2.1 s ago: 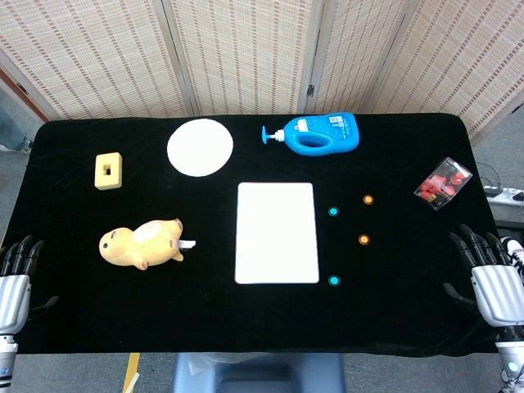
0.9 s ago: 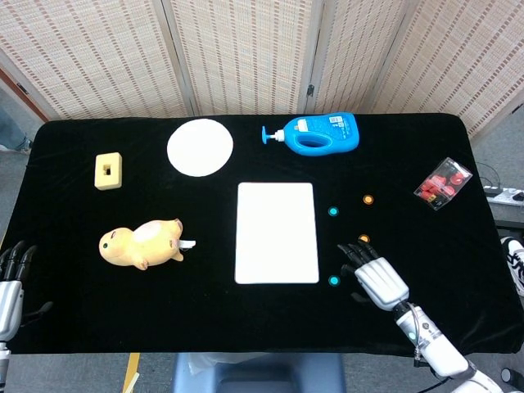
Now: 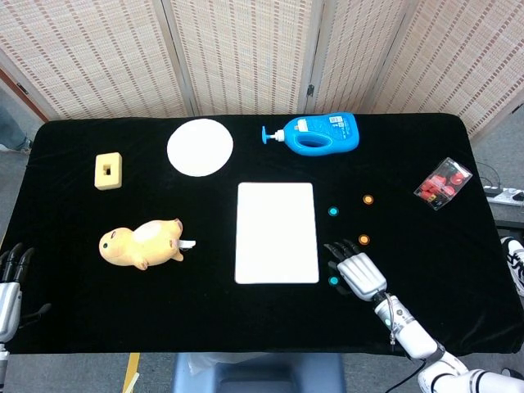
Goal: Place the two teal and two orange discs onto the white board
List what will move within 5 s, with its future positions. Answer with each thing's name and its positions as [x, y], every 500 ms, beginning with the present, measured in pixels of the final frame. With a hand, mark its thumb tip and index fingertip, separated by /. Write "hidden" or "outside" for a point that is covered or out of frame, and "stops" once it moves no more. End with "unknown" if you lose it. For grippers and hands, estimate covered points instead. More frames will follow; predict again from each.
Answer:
teal disc: [334, 281] [334, 282] [309, 271] [279, 268] [273, 268] stops
teal disc: [333, 211] [333, 211] [333, 211] [333, 211] [333, 211] [333, 211] [333, 211] [333, 210] [321, 226] [300, 255] [291, 267]
left robot hand: [50, 305]/[33, 249] [49, 306]/[31, 250] [44, 308]/[27, 252] [41, 311]/[21, 254] [43, 309]/[25, 253] [48, 309]/[31, 252] [48, 310]/[31, 253] [46, 311]/[30, 254] [46, 311]/[29, 254] [46, 311]/[28, 255] [44, 314]/[25, 257]
right robot hand: [337, 287]/[331, 271] [337, 288]/[331, 272] [313, 278]/[305, 261] [283, 272]/[268, 248] [302, 247]/[288, 213] [337, 224]/[330, 197] [337, 219]/[332, 201] [334, 217]/[330, 202] [322, 233]/[317, 219] [303, 262]/[294, 249] [295, 273]/[284, 261]

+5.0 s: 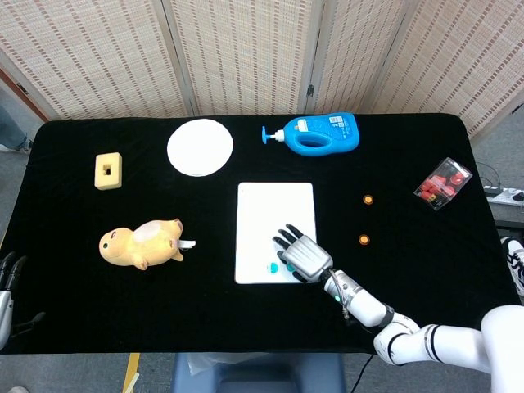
orange disc: [363, 240] [363, 240] [363, 240] hidden [363, 240] [363, 240] [362, 240] [353, 238] [314, 238] [273, 239] [270, 237]
left robot hand: [44, 314]/[25, 257] [44, 314]/[26, 258] [44, 313]/[26, 256] [52, 311]/[36, 254] [54, 310]/[39, 254] [54, 311]/[38, 254] [53, 312]/[38, 255] [54, 312]/[38, 255] [50, 315]/[33, 258] [44, 318]/[25, 262] [45, 317]/[27, 260]
right robot hand: [295, 273]/[284, 261] [292, 275]/[280, 263] [297, 265]/[280, 244] [356, 243]/[347, 220] [372, 247]/[366, 227] [368, 247]/[362, 230] [366, 247]/[361, 231] [355, 245]/[350, 230] [317, 245]/[308, 231] [276, 246]/[266, 233] [290, 232]/[281, 214]

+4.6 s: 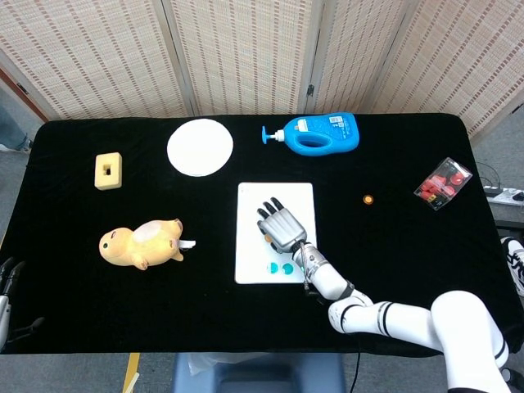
orange disc: [368, 200] [368, 200] [368, 200] [368, 200] [368, 200] [368, 200] [368, 200] hidden [355, 200] [312, 223] [290, 235]
left robot hand: [43, 318]/[25, 262] [46, 316]/[28, 260] [49, 314]/[32, 258] [52, 314]/[36, 258] [53, 314]/[37, 258] [52, 315]/[37, 258] [52, 315]/[36, 259] [52, 315]/[37, 259] [52, 315]/[36, 258] stops
right robot hand: [273, 244]/[263, 231] [296, 227]/[287, 208] [323, 210]/[314, 185] [353, 207]/[348, 184] [369, 206]/[367, 187] [371, 206]/[368, 190] [369, 206]/[367, 191] [368, 205]/[366, 191] [358, 206]/[354, 192] [315, 230]/[307, 217] [293, 241]/[284, 228]

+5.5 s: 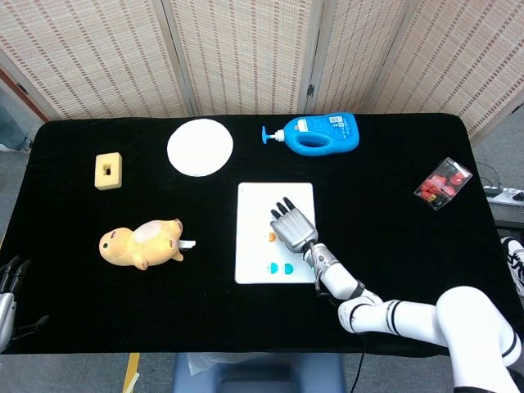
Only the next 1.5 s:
left robot hand: [47, 317]/[30, 261] [48, 317]/[31, 261] [52, 307]/[33, 251] [56, 299]/[37, 242]
right robot hand: [286, 244]/[276, 230] [287, 243]/[270, 220] [345, 218]/[332, 184] [424, 257]/[425, 211]

